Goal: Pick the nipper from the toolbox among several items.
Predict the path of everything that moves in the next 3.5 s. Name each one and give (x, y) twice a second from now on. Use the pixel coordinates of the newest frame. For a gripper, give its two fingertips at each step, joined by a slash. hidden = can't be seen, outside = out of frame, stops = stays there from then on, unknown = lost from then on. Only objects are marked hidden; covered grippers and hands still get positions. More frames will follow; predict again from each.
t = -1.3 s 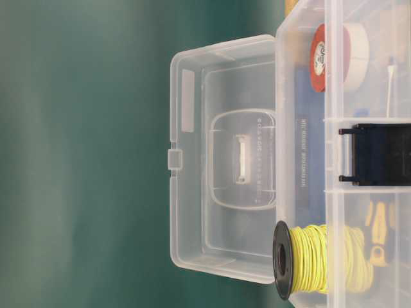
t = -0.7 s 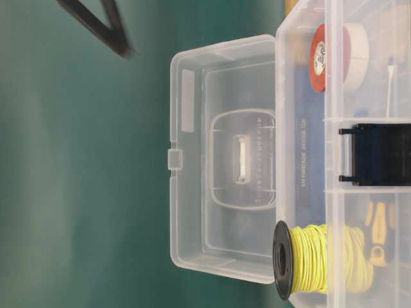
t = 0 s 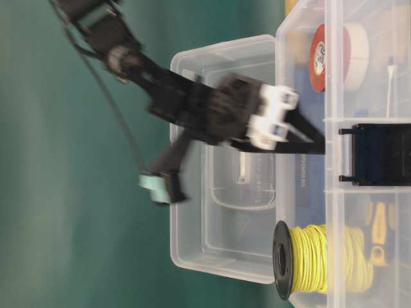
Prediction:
blue-handled nipper pliers: (363, 163) (363, 163) (277, 160) (224, 141) hidden hidden hidden hidden
black robot gripper: (339, 151)/(329, 149) (365, 159)/(358, 157) (276, 155)/(272, 151) (220, 133)/(217, 126) (292, 121)/(290, 117) (393, 112)/(393, 113) (267, 55)/(249, 79) outside

